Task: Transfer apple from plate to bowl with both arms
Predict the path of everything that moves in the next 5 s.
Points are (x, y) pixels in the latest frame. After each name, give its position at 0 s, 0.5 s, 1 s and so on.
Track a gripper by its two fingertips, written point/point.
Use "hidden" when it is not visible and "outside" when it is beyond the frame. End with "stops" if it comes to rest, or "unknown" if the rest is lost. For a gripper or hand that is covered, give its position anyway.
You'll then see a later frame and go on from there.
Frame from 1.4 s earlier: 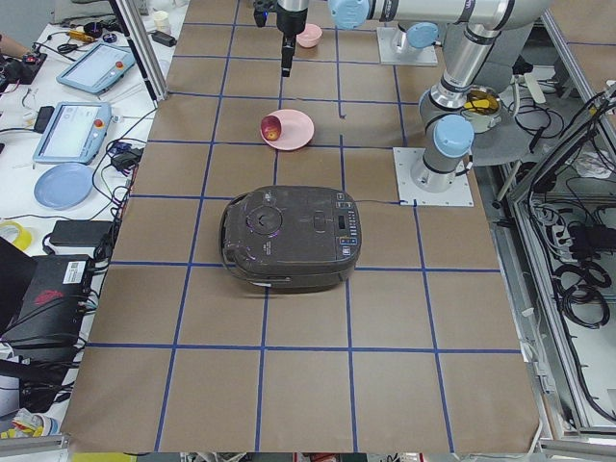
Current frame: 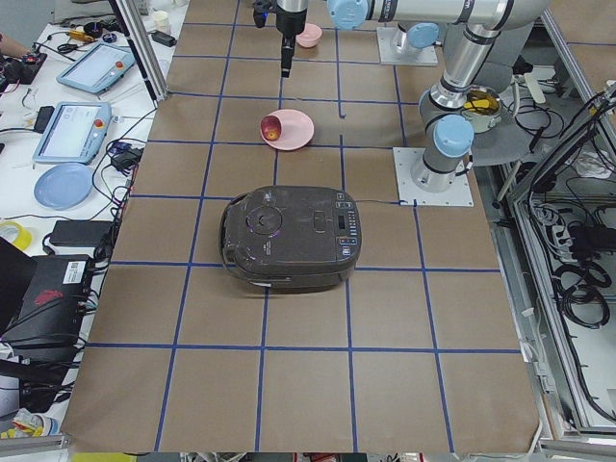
left gripper: (285, 78)/(286, 69) (285, 78)/(286, 69) (285, 78)/(286, 69) (285, 78)/(286, 69) (284, 79)/(285, 70) (284, 79)/(285, 70) (276, 88)/(277, 79) (268, 98)/(269, 89) (265, 109)/(266, 99) (268, 120)/(269, 110) (271, 129)/(271, 118)

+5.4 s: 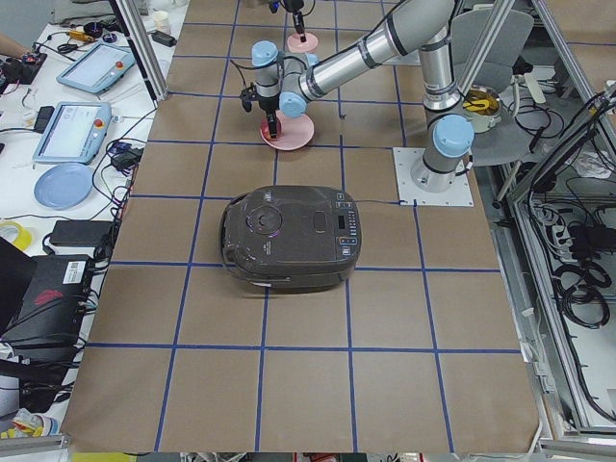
red apple: (271, 127) (270, 121) (268, 115) (273, 100) (285, 79) (294, 66) (304, 70) (306, 71) stops
small pink bowl: (302, 44) hidden hidden hidden (307, 77) stops
left gripper: (273, 136)/(273, 124) (272, 130)/(272, 118) (271, 124)/(271, 113) (277, 110)/(277, 99) (289, 88)/(289, 78) (298, 75)/(298, 65) (309, 77)/(308, 67) (304, 82)/(304, 72) (298, 87)/(297, 78) (291, 91)/(291, 82) (279, 80)/(280, 70)
right gripper: (303, 42)/(303, 38) (304, 54)/(304, 50) (305, 65)/(305, 62) (305, 67)/(305, 63) (304, 58)/(304, 53) (303, 46)/(303, 41) (307, 26)/(307, 20) outside outside outside outside

